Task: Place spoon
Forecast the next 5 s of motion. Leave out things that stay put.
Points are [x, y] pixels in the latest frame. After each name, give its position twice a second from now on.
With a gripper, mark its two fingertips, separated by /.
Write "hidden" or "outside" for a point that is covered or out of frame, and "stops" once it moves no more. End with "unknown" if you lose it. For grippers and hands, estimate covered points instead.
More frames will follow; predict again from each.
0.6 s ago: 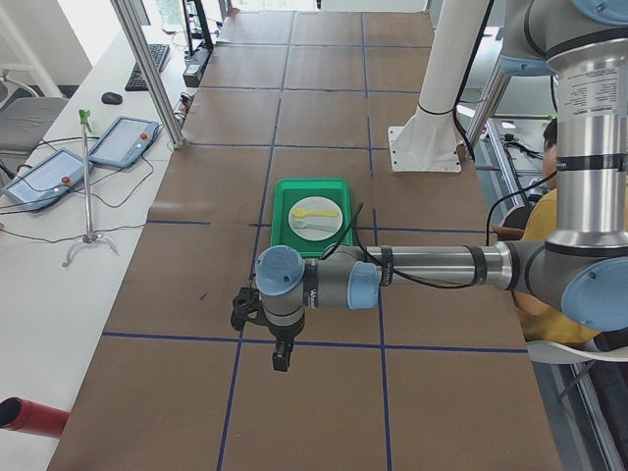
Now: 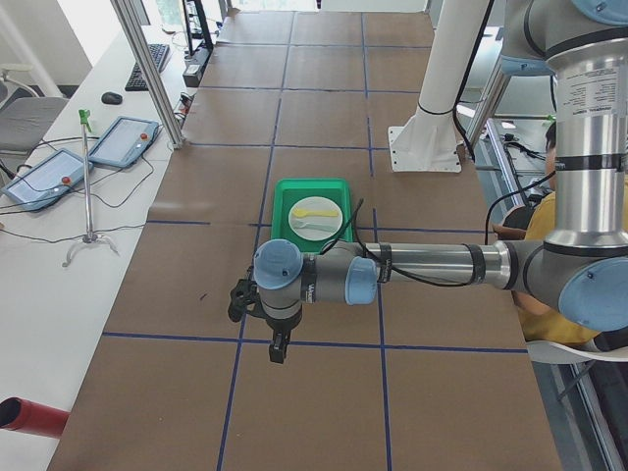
yellow plastic spoon: [314, 213] [314, 213] [314, 213] [314, 213] [314, 213] [314, 213] [314, 213] [312, 206] [309, 196] stops
black robot gripper: [277, 363]/[278, 356] [286, 314]/[287, 307] [296, 264]/[296, 259] [304, 224]/[304, 219] [308, 216]/[309, 211] [311, 215]/[312, 211] [315, 215]/[315, 212] [315, 208]/[315, 205] [313, 198]/[313, 195] [302, 200]/[302, 196] [288, 206]/[288, 202]

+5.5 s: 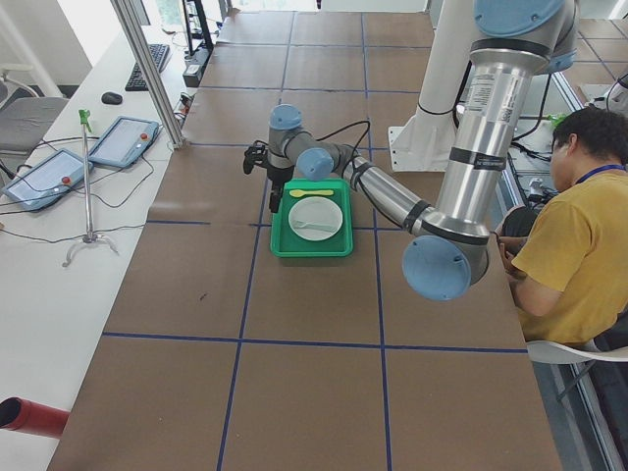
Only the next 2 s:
black robot gripper: [274, 213]/[274, 208] [279, 261]/[279, 256] [283, 310]/[284, 304] [288, 358]/[289, 353] [288, 360]/[289, 353]

